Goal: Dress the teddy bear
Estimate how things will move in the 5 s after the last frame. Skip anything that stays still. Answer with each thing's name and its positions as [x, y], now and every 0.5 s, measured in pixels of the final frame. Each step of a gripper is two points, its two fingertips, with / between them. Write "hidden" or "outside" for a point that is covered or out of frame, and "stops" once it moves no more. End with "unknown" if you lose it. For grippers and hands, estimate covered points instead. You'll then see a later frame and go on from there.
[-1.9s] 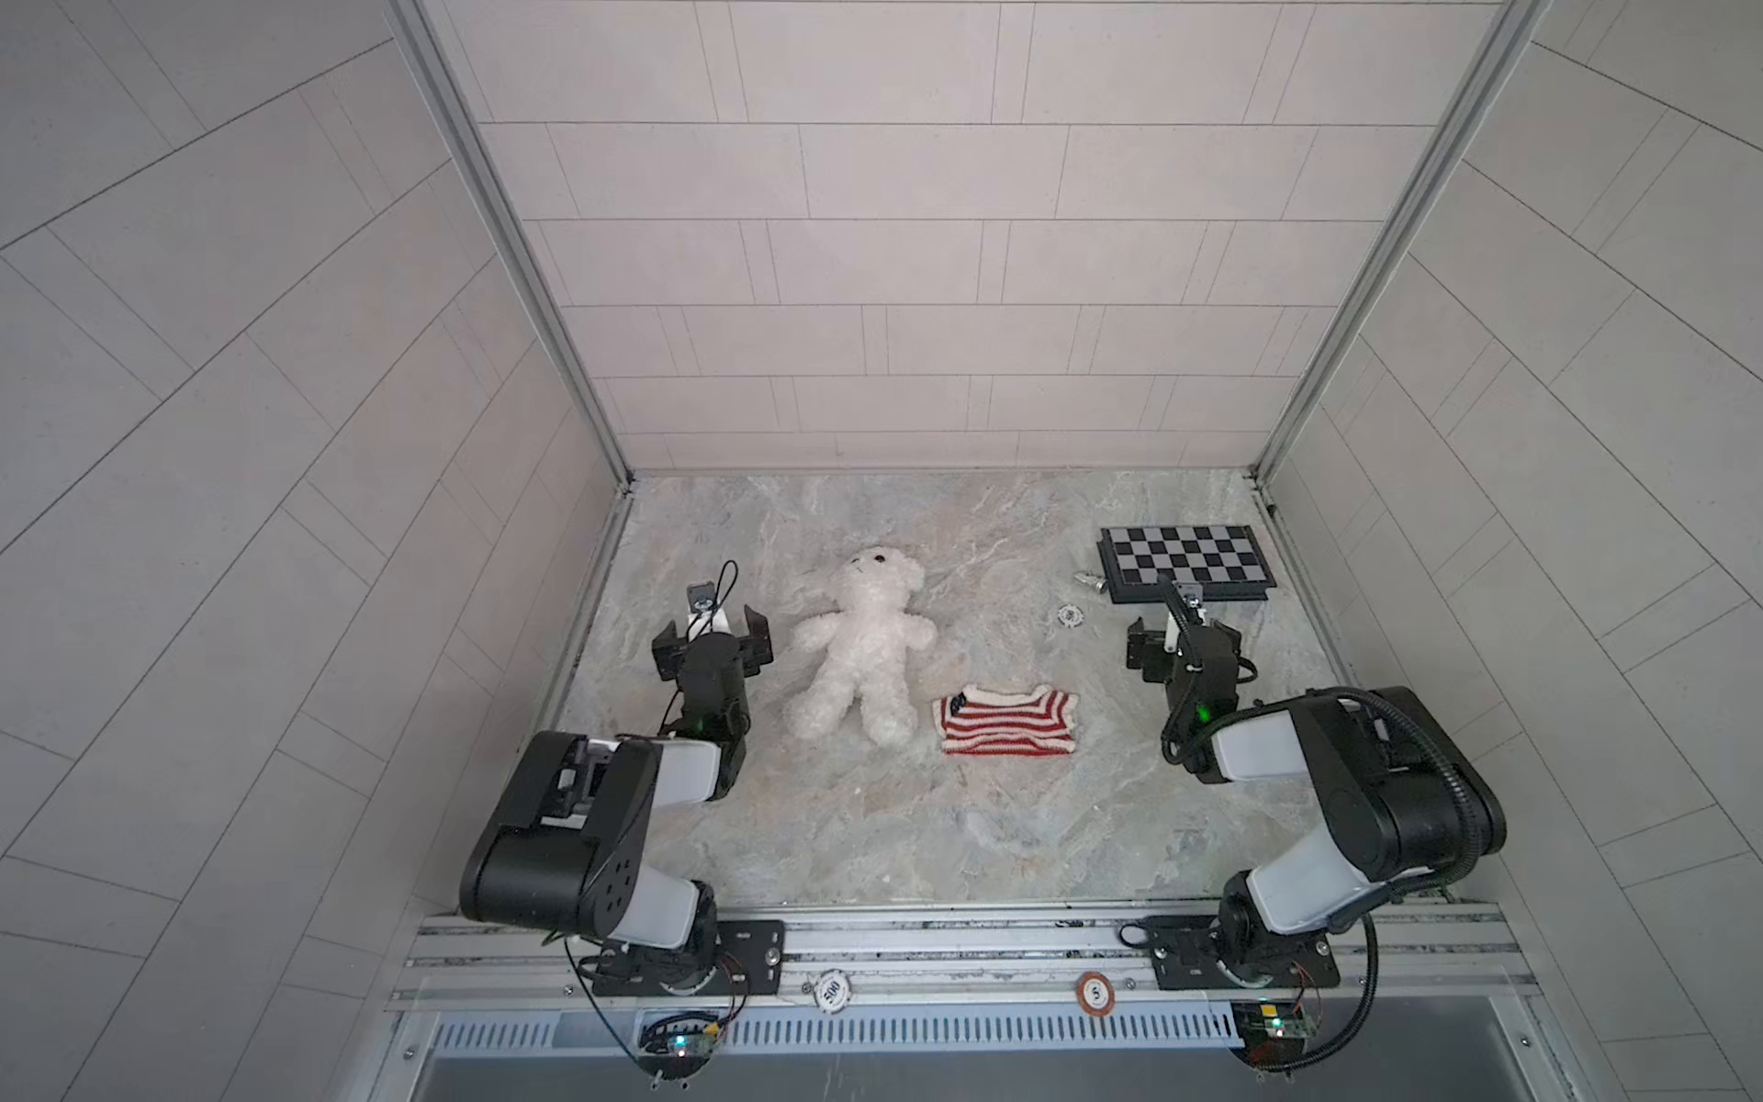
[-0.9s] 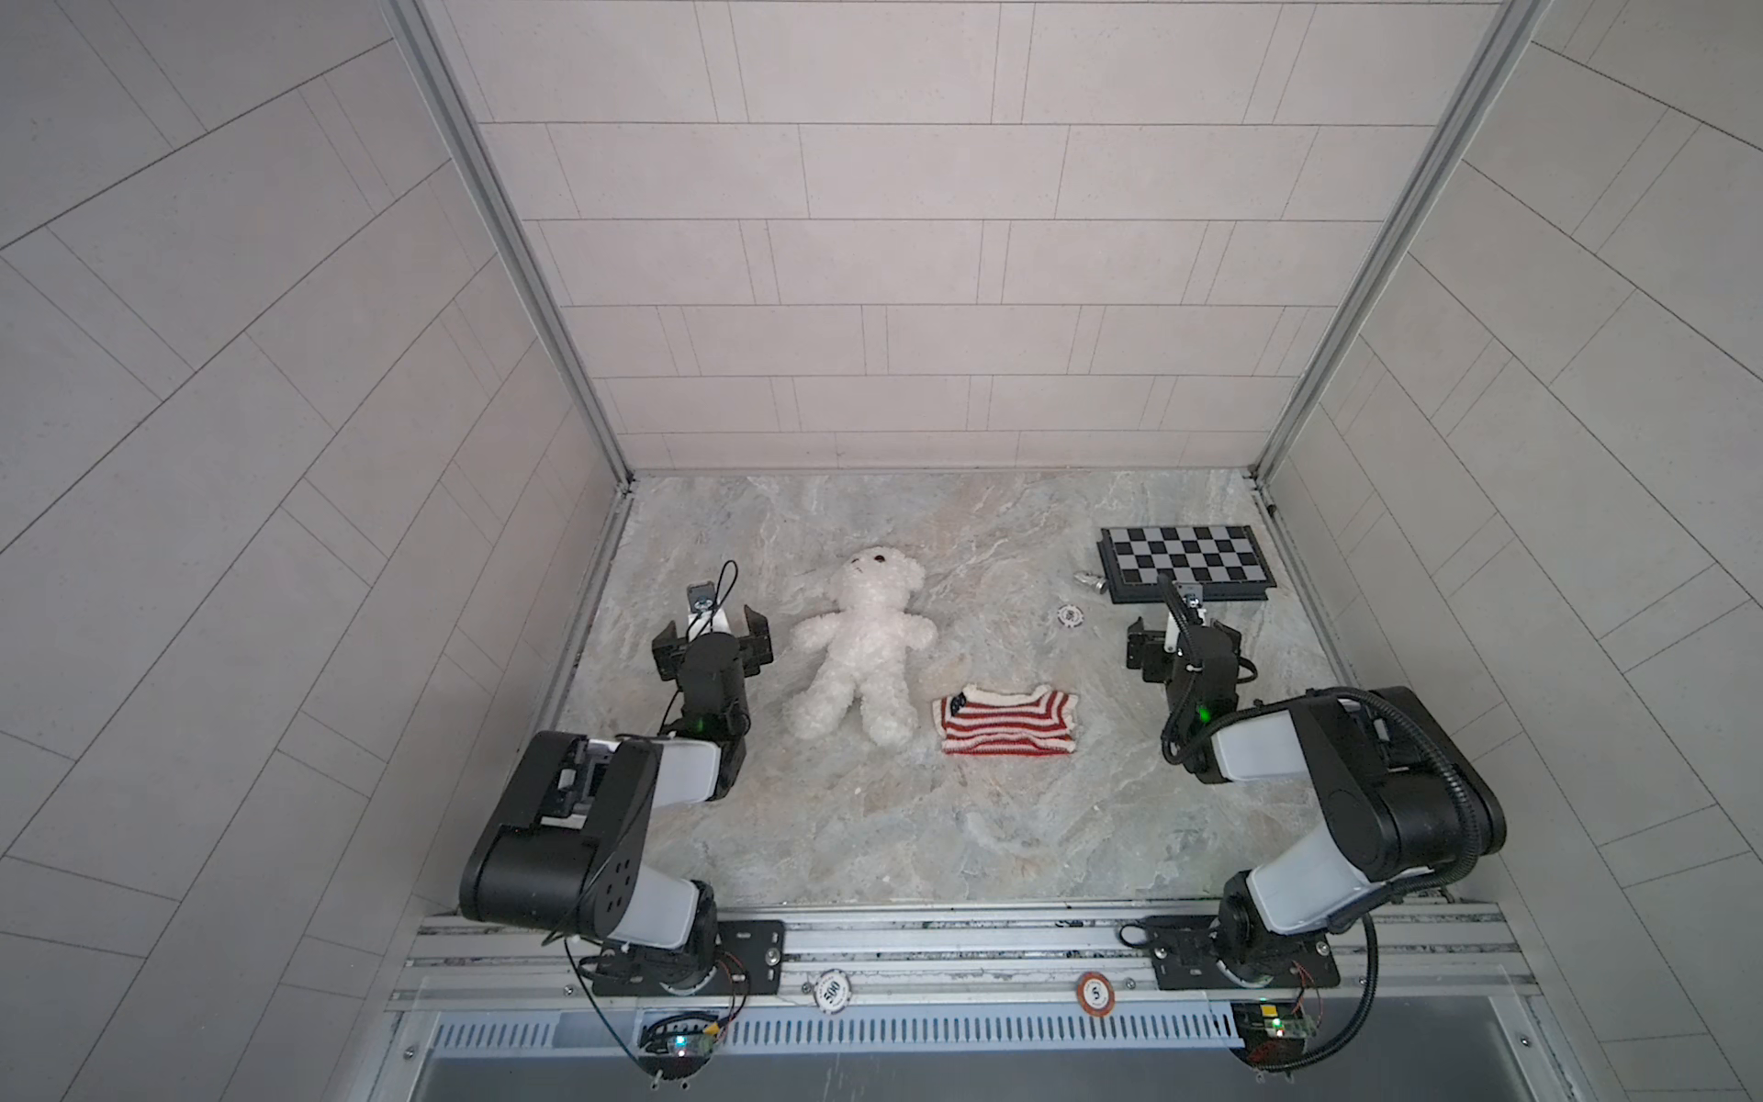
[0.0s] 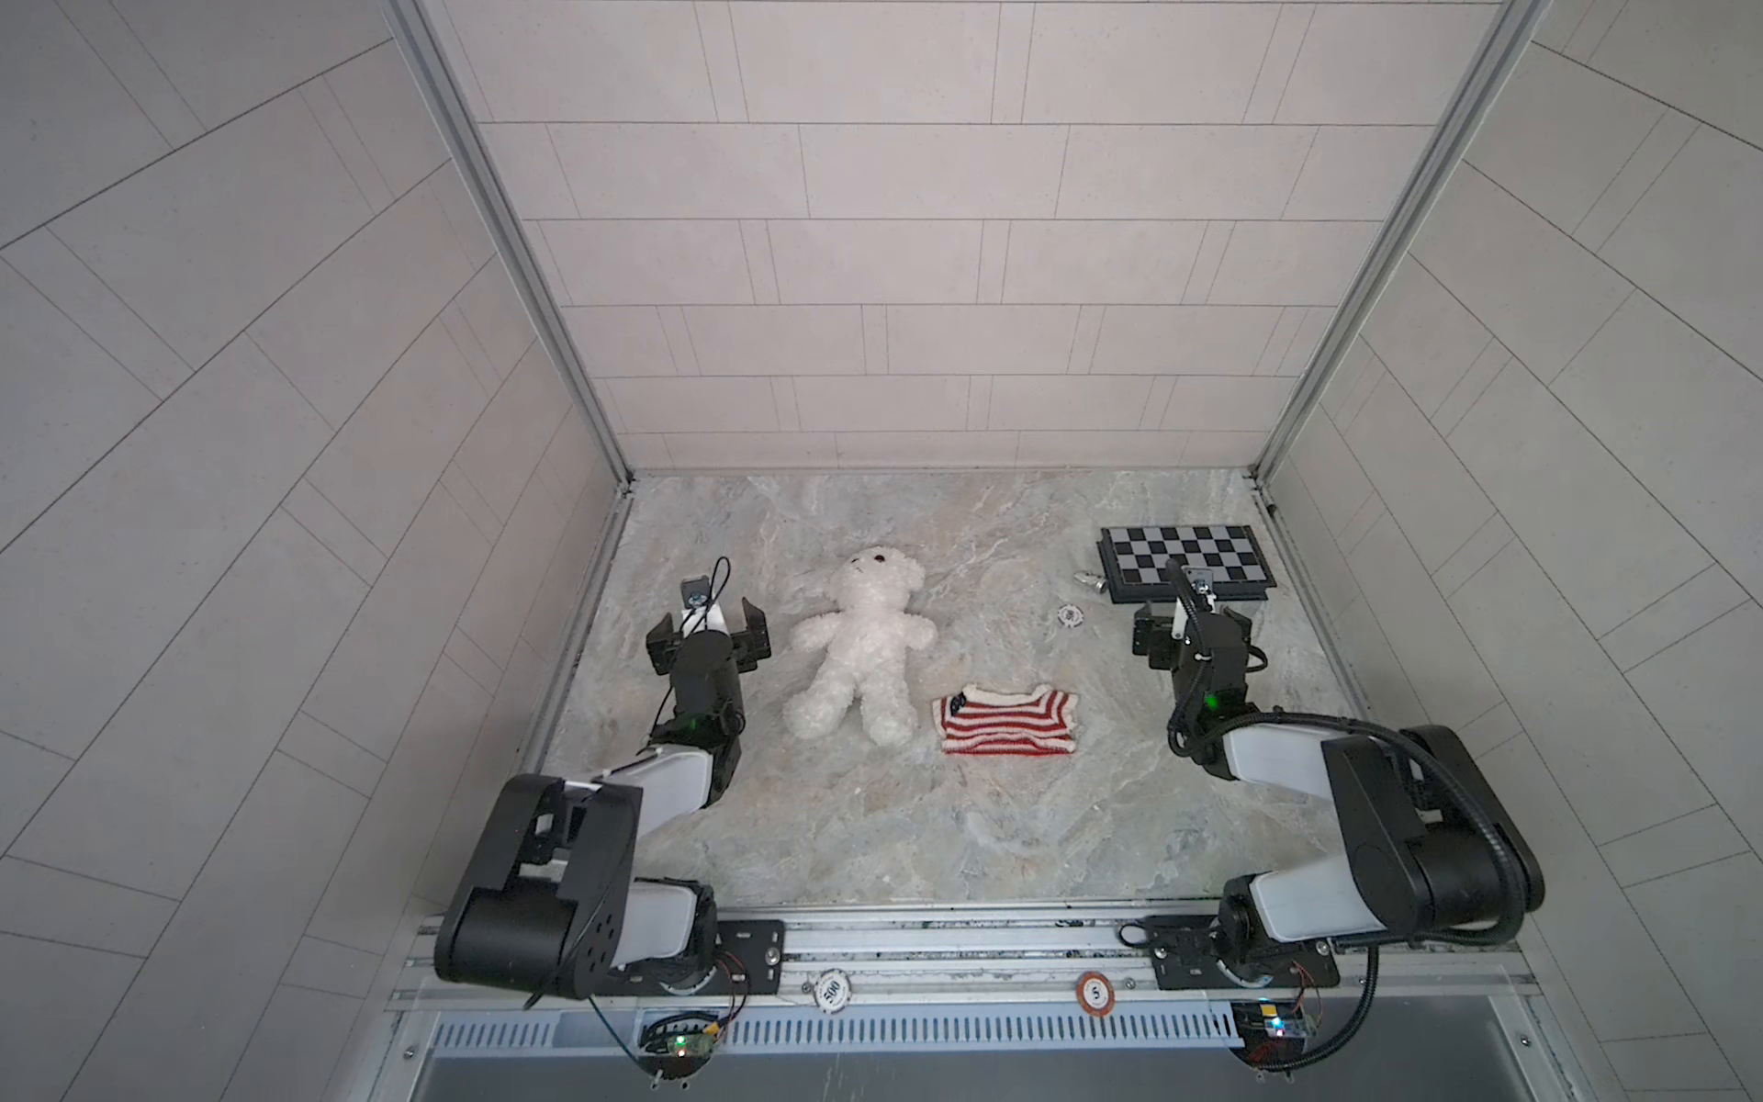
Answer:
white teddy bear: [865, 645] [865, 645] [865, 645] [868, 646] [871, 649] [877, 684] [881, 711] [881, 708] [881, 705] [868, 686] [862, 675]
left gripper: [667, 614]/[744, 598] [697, 562]/[774, 551] [840, 603]/[851, 653] [866, 622]/[880, 667] [877, 645]/[890, 678] [876, 686]/[886, 717] [890, 708]/[892, 752] [909, 692]/[906, 738] [892, 700]/[892, 736] [871, 697]/[871, 730] [859, 689]/[862, 722]
right gripper: [1146, 609]/[1220, 609] [1132, 581]/[1207, 576] [1014, 675]/[1041, 714] [1014, 697]/[1038, 736] [1007, 701]/[1029, 739] [1000, 691]/[1022, 730] [997, 689]/[1019, 727] [1000, 689]/[1019, 727] [975, 694]/[997, 727] [961, 692]/[975, 714] [981, 669]/[995, 689]

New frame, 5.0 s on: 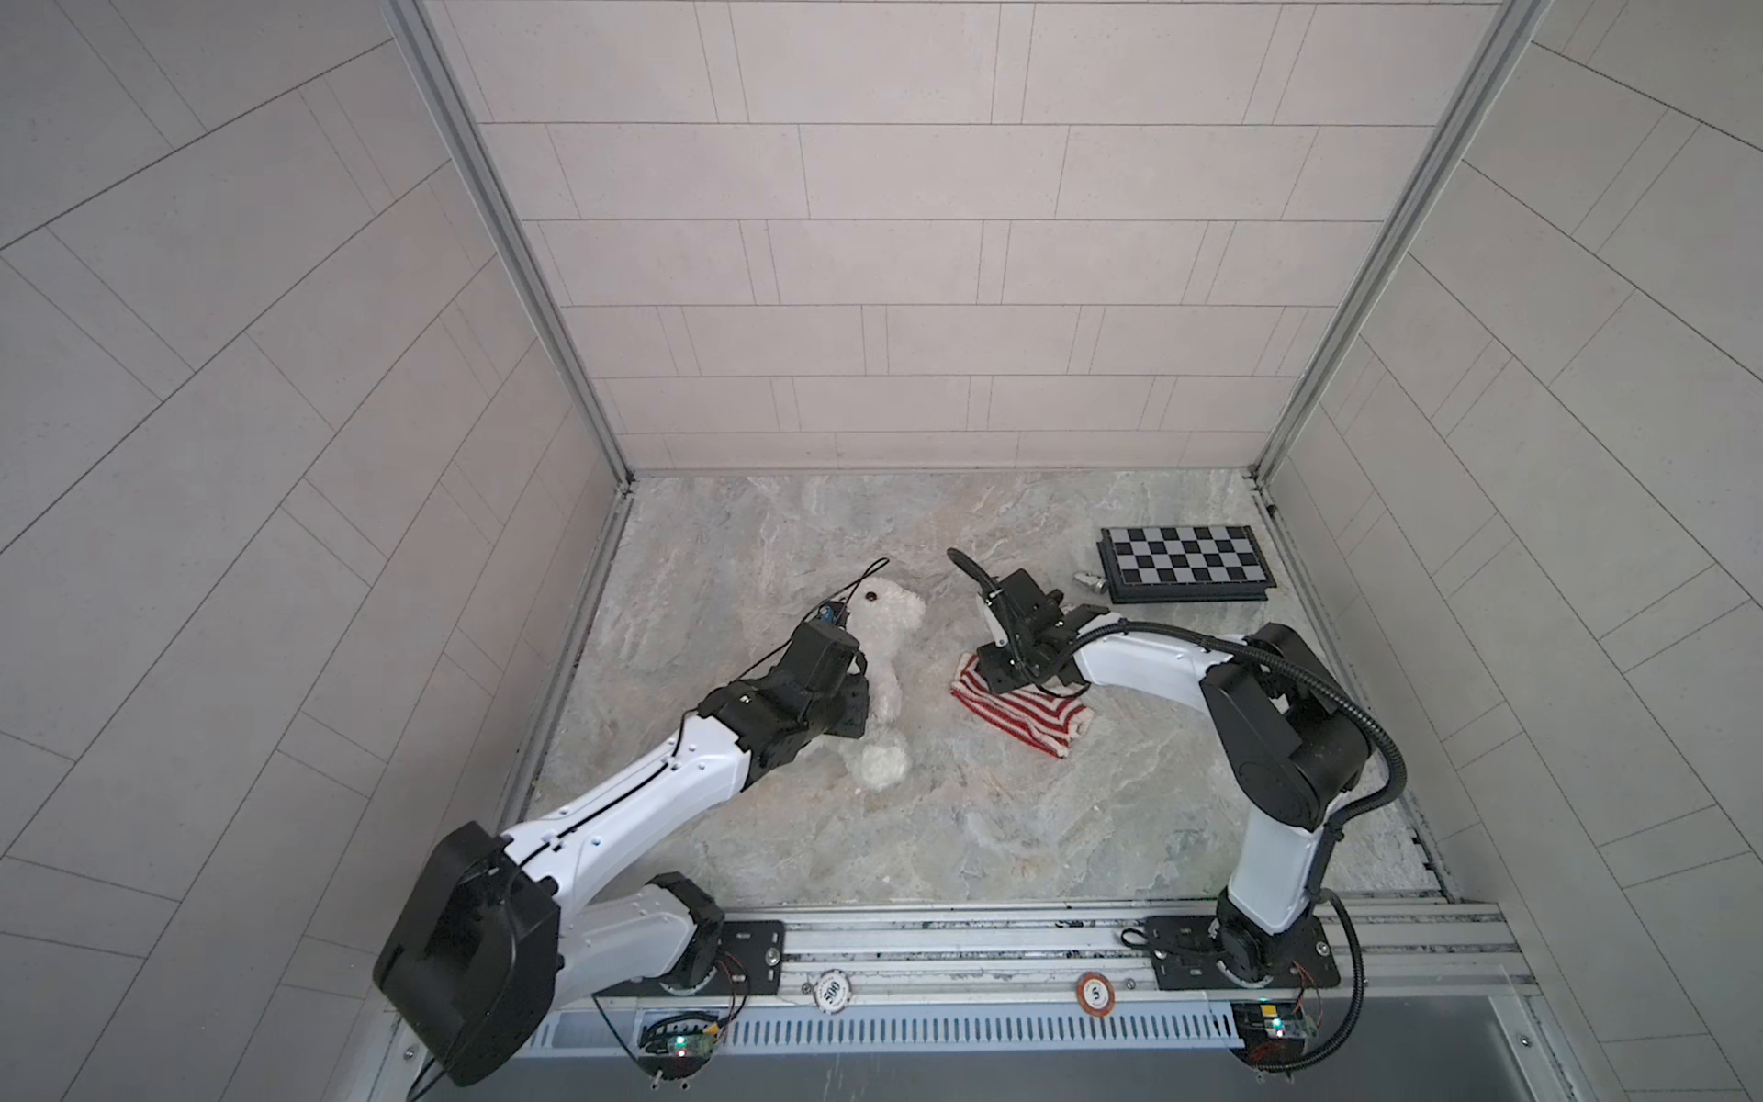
white teddy bear: [862, 675] [862, 680] [857, 700] [857, 705] [864, 714] [889, 755] [913, 804] [926, 808] [939, 803] [947, 783] [956, 746]
red and white striped sweater: [1019, 705] [1019, 703] [1014, 703] [1014, 703] [1012, 701] [1011, 702] [995, 711] [994, 711] [995, 704] [997, 682] [1008, 658]
left gripper: [859, 689]/[862, 722] [851, 697]/[854, 730] [843, 719]/[846, 752] [840, 722]/[843, 755] [847, 729]/[847, 764] [875, 773]/[863, 811] [899, 817]/[879, 853] [915, 822]/[890, 857] [926, 817]/[901, 852] [930, 797]/[913, 832] [926, 777]/[929, 810]
right gripper: [981, 669]/[995, 689] [1017, 672]/[1039, 711] [1000, 716]/[1019, 744] [997, 714]/[1017, 741] [1003, 712]/[1018, 736] [1012, 711]/[1024, 731] [1014, 713]/[1027, 735] [1016, 718]/[1030, 742] [1010, 717]/[1026, 742] [989, 719]/[1002, 729] [989, 706]/[1000, 714]

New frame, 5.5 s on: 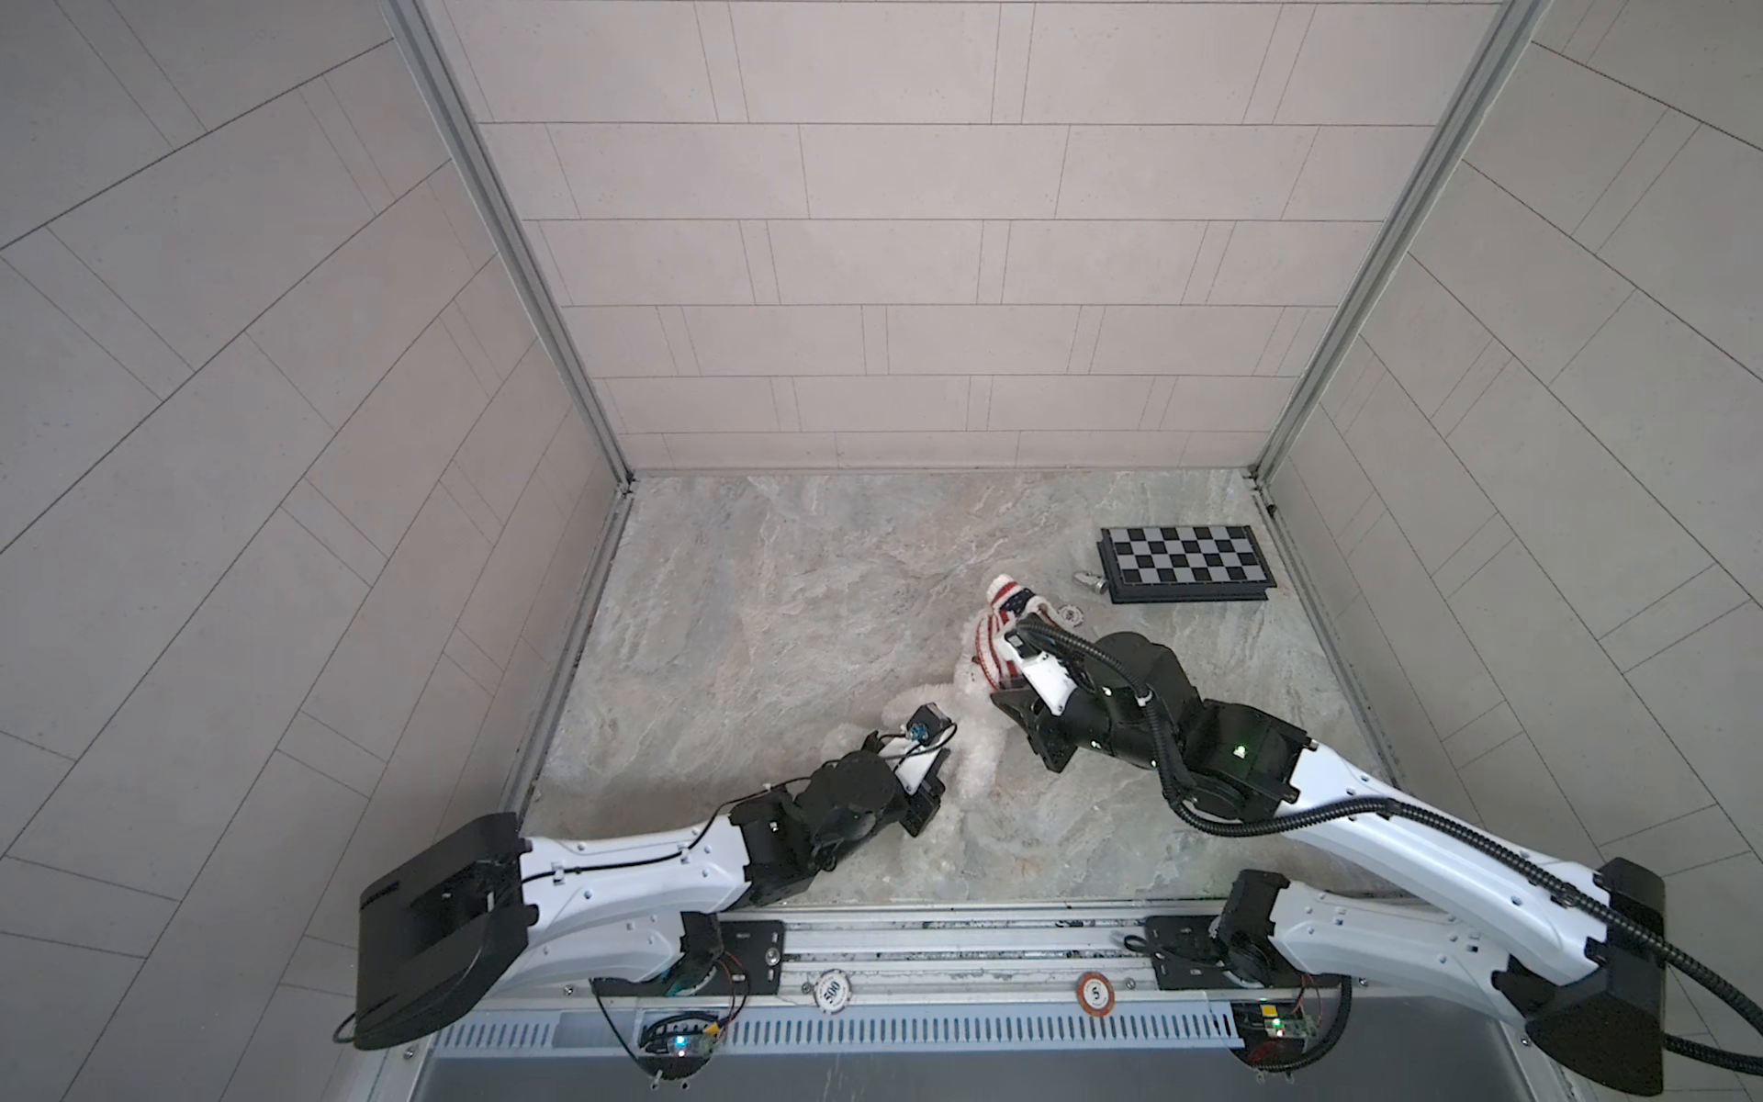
white teddy bear: [964, 708] [969, 684] [967, 676] [970, 678] [972, 682] [972, 683] [972, 686] [972, 692] [976, 695] [978, 685] [980, 676]
left gripper: [923, 758]/[945, 788] [926, 740]/[950, 767] [926, 730]/[950, 758] [926, 731]/[951, 758] [928, 734]/[952, 762] [928, 736]/[953, 763] [931, 736]/[956, 763] [934, 738]/[959, 766] [936, 734]/[970, 768] [921, 694]/[967, 734] [893, 650]/[930, 667]
right gripper: [989, 694]/[997, 700] [991, 691]/[1000, 694] [1028, 644]/[1036, 651] [1048, 610]/[1056, 621] [1043, 613]/[1049, 626] [1030, 614]/[1036, 628] [1022, 625]/[1027, 639] [1027, 636]/[1033, 650] [1035, 644]/[1041, 658] [1047, 650]/[1053, 664] [1047, 654]/[1053, 668]

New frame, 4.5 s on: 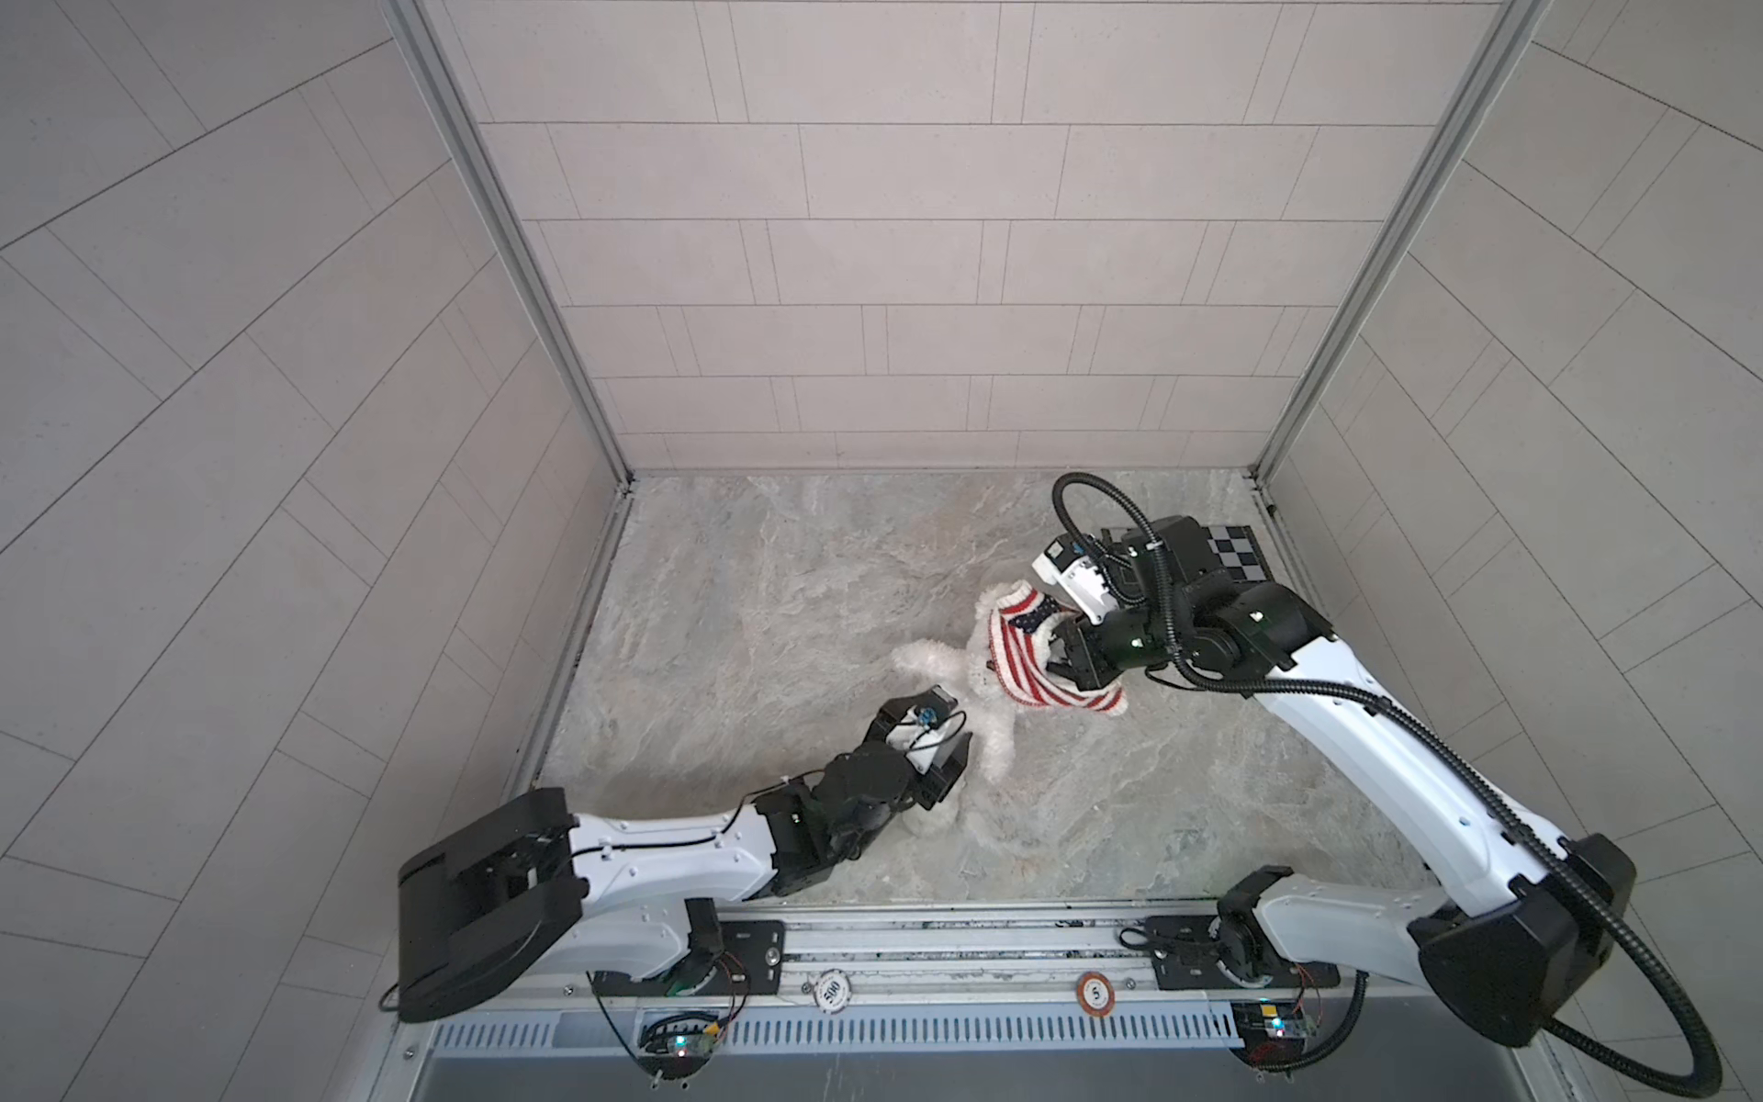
white teddy bear: [978, 686] [981, 675] [968, 688] [964, 694] [959, 702] [956, 713] [954, 711] [953, 704] [950, 671] [949, 628] [958, 625]
red and white striped sweater: [1047, 653] [1036, 647] [1008, 669] [1000, 679] [975, 680] [970, 693] [967, 693] [965, 687] [966, 650] [965, 614] [975, 614]
left gripper: [923, 697]/[970, 738] [890, 650]/[928, 667] [940, 655]/[950, 665] [953, 654]/[956, 666] [918, 630]/[920, 639] [904, 664]/[907, 672] [911, 682]/[915, 692] [917, 694]/[923, 705] [923, 677]/[929, 686] [962, 674]/[967, 682] [965, 668]/[970, 676]
right gripper: [1047, 650]/[1052, 664] [1050, 653]/[1055, 667] [1017, 673]/[1025, 684] [1010, 680]/[1018, 691] [1003, 698]/[1012, 709] [1003, 713]/[1011, 721] [1000, 704]/[1007, 712] [997, 691]/[1003, 699] [996, 662]/[1001, 670] [987, 631]/[992, 639] [993, 631]/[999, 639]

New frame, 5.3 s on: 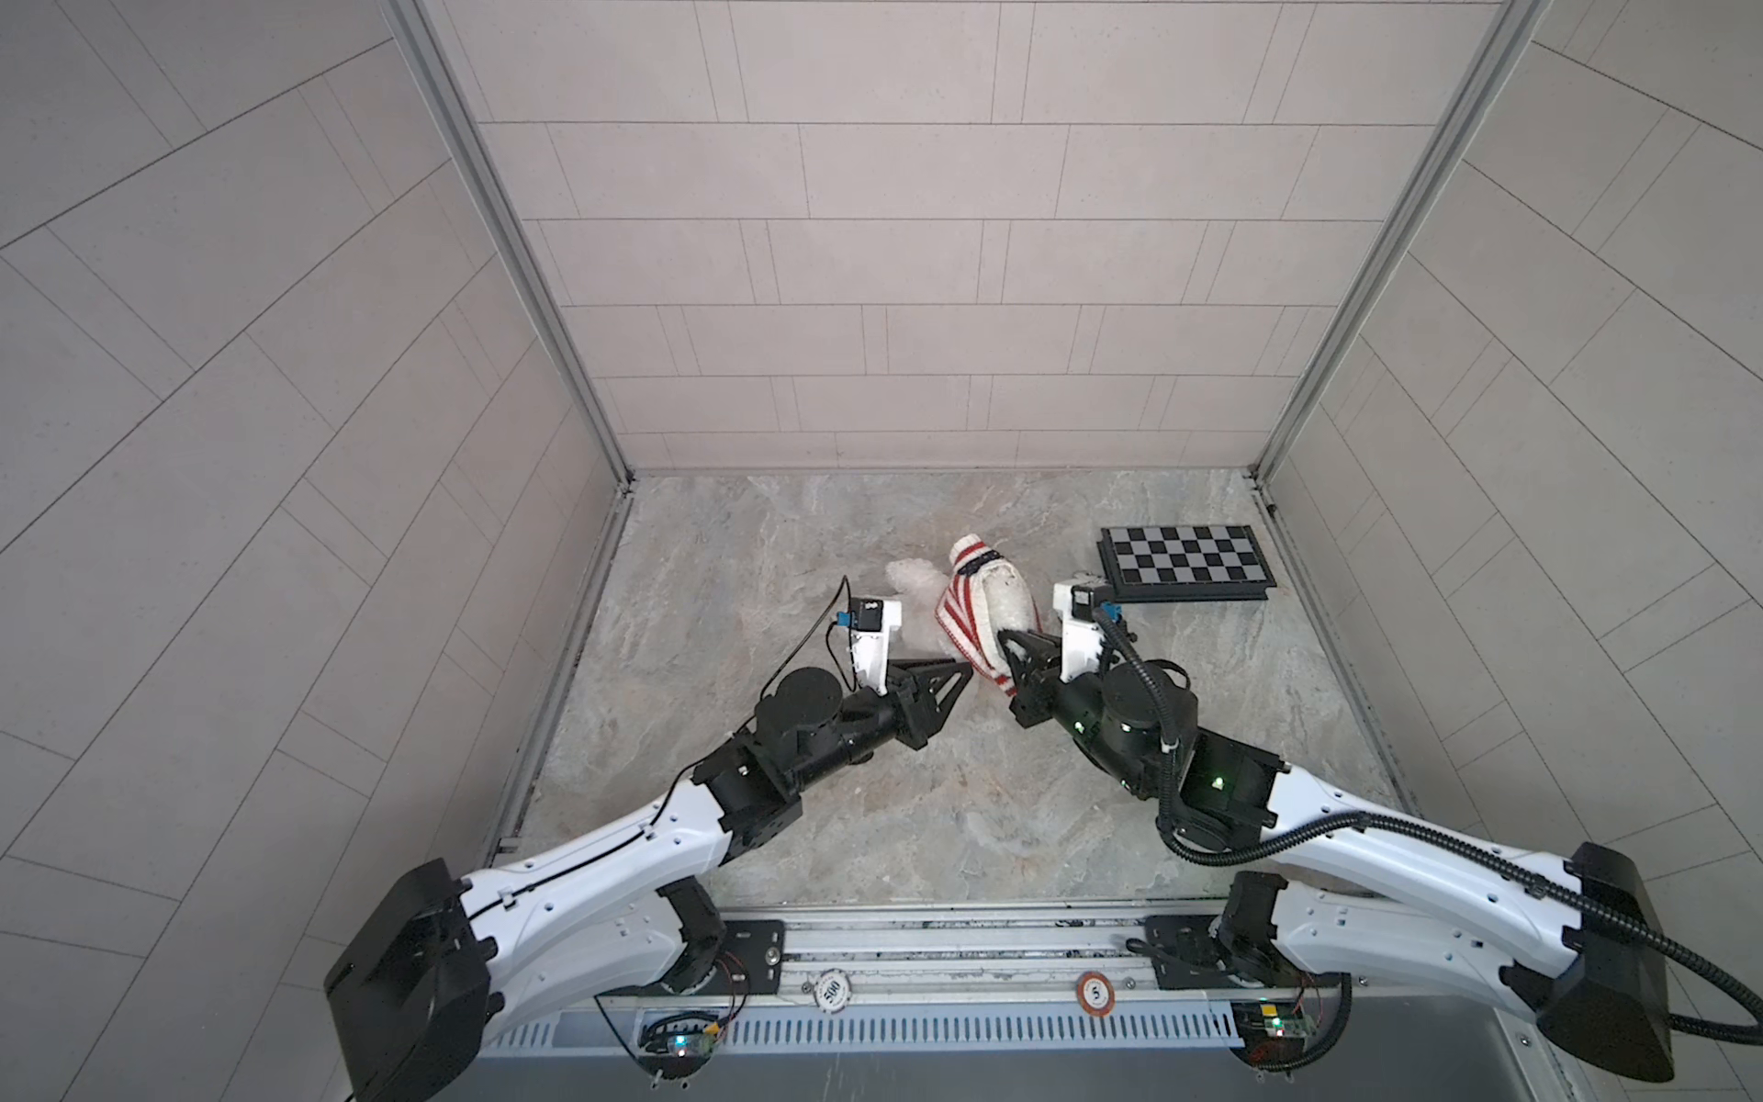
white teddy bear: [964, 623] [958, 629] [954, 632] [956, 640] [951, 658] [949, 683] [952, 697] [955, 704] [943, 679] [939, 666] [941, 661]
red and white striped sweater: [981, 614] [975, 618] [974, 625] [966, 637] [961, 654] [961, 677] [961, 689] [966, 696] [956, 668] [953, 657] [956, 654]
left gripper: [967, 664]/[972, 672] [975, 661]/[980, 672] [967, 680]/[970, 688] [942, 679]/[945, 687] [932, 680]/[946, 694] [912, 672]/[935, 690] [898, 649]/[902, 659] [895, 656]/[898, 664] [913, 676]/[916, 684] stops
right gripper: [997, 631]/[1003, 639] [992, 634]/[997, 642] [992, 638]/[998, 646] [991, 648]/[997, 656] [992, 664]/[997, 672] [1003, 687]/[1010, 696] [1012, 702]/[1020, 713] [1025, 712]/[1033, 723] [997, 676]/[1003, 685] [984, 662]/[990, 671] [988, 661]/[994, 669]

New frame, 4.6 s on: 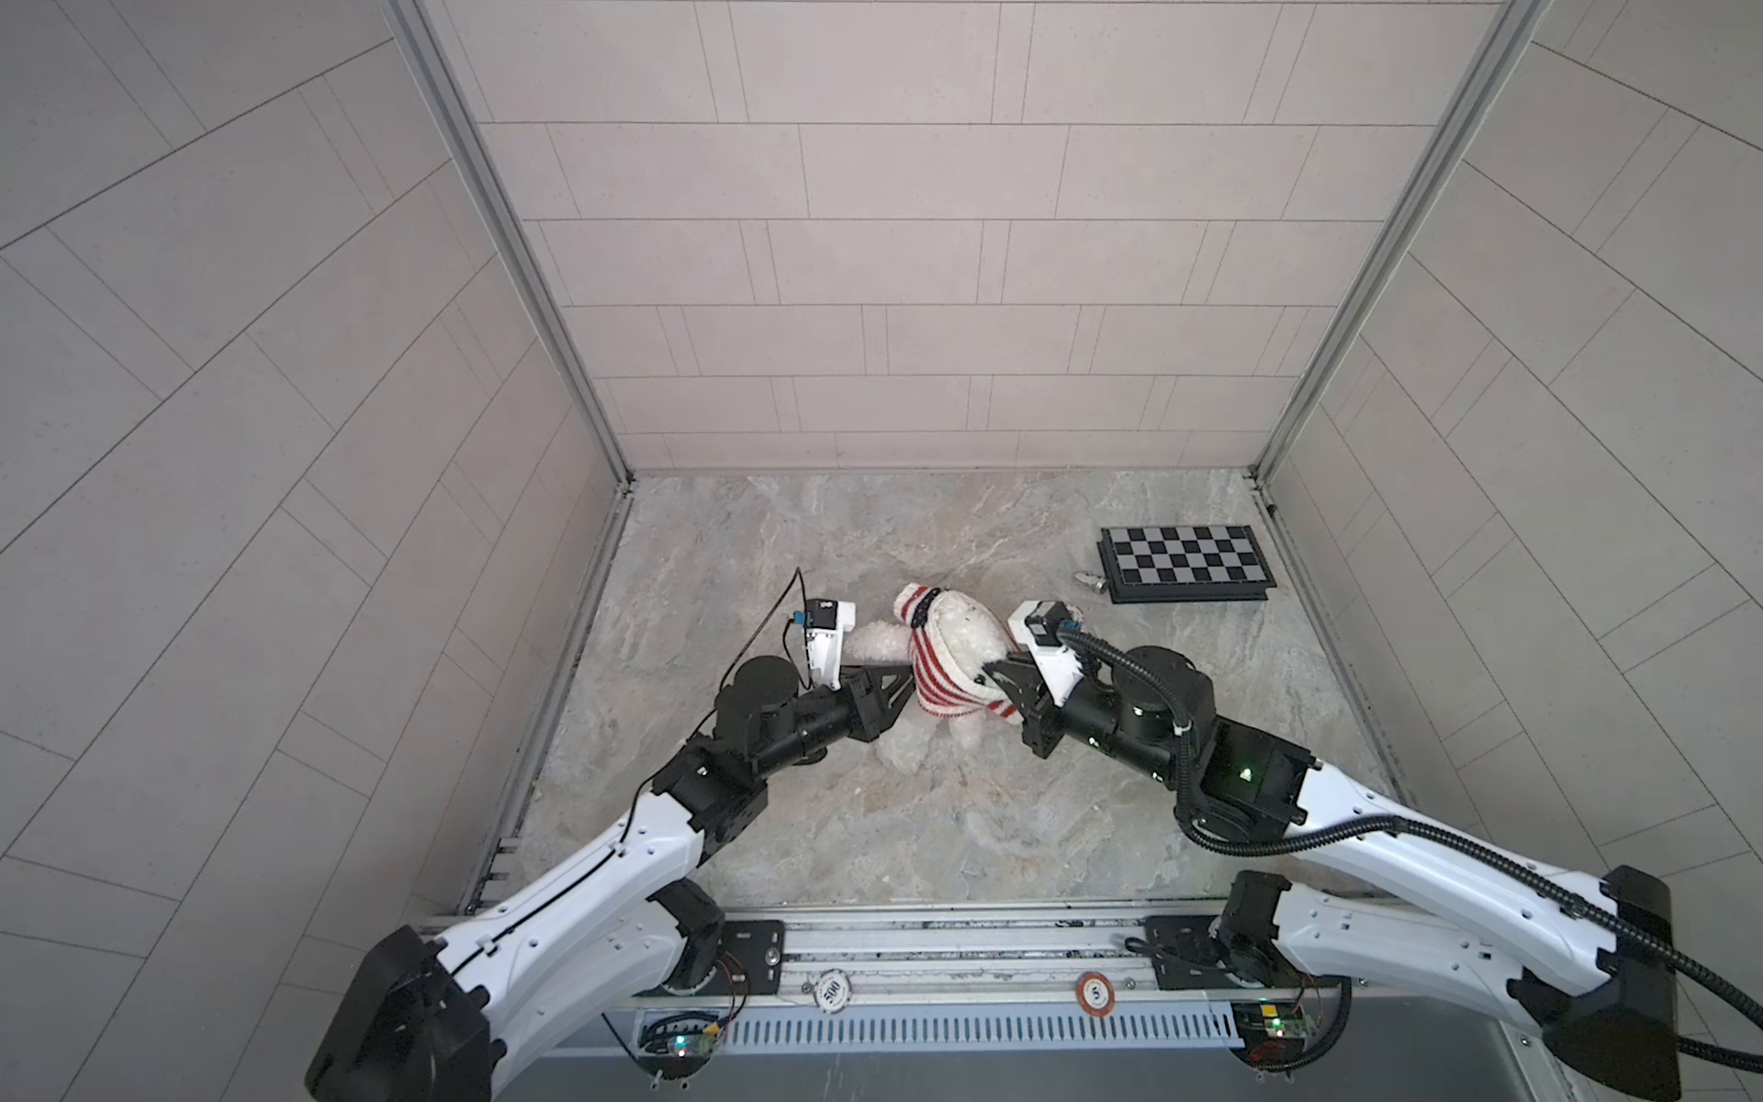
white teddy bear: [939, 664] [941, 660] [944, 656] [949, 658] [952, 656] [959, 644] [959, 630] [962, 621] [969, 625] [972, 619] [974, 607]
red and white striped sweater: [953, 656] [957, 654] [961, 653] [963, 653] [966, 653] [974, 642] [969, 627] [970, 620] stops
left gripper: [912, 667]/[917, 678] [922, 671]/[928, 680] [928, 676]/[931, 684] [914, 674]/[917, 682] [907, 672]/[910, 680] [923, 674]/[928, 682] [949, 667]/[955, 675] [954, 661]/[957, 669] [937, 654]/[940, 662] [947, 668]/[962, 679] [981, 683]/[1012, 696]
right gripper: [983, 661]/[989, 669] [990, 661]/[995, 669] [994, 659]/[999, 667] [999, 660]/[1004, 669] [1006, 657]/[1009, 665] [1010, 645]/[1013, 654] [1003, 636]/[1008, 644] [1005, 631]/[1009, 639] [1014, 631]/[1017, 639] [1015, 622]/[1018, 630] [1012, 612]/[1015, 620]

